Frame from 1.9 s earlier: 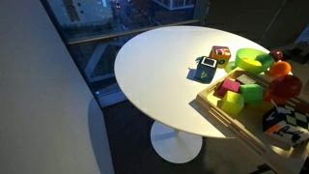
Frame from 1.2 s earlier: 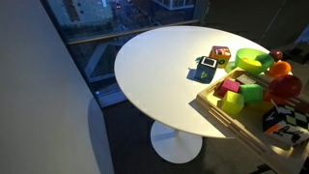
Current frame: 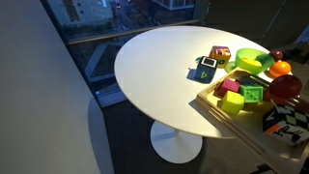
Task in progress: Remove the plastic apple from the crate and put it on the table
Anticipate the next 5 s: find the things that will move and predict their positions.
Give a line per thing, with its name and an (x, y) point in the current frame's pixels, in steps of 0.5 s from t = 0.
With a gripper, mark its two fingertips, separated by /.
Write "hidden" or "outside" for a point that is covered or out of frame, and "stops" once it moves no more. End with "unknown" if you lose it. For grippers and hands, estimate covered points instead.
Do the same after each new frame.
gripper: outside outside outside outside (305, 58)/(299, 70) (304, 61)/(299, 73) (303, 62)/(299, 73) (296, 64)/(291, 76) (293, 71)/(289, 82) (291, 75)/(288, 86) (289, 79)/(286, 88)

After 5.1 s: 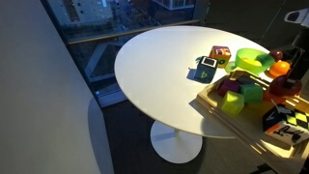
red plastic apple: (285, 87) (290, 80) (294, 73) (293, 70) (287, 71) (281, 72) (275, 74) (273, 75) stops
gripper: (289, 79)/(286, 88) (293, 75)/(291, 83) (300, 67)/(296, 74) (300, 63)/(294, 69) (292, 65)/(285, 70) (287, 67)/(279, 72) (280, 69)/(273, 74) (280, 70)/(272, 76) (282, 69)/(273, 76) (286, 66)/(278, 74) (291, 60)/(283, 68)

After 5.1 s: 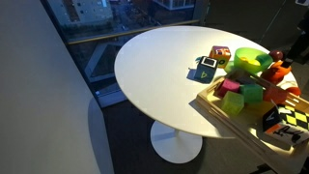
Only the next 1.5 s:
gripper: (292, 59)/(284, 68) (303, 52)/(295, 61) outside outside

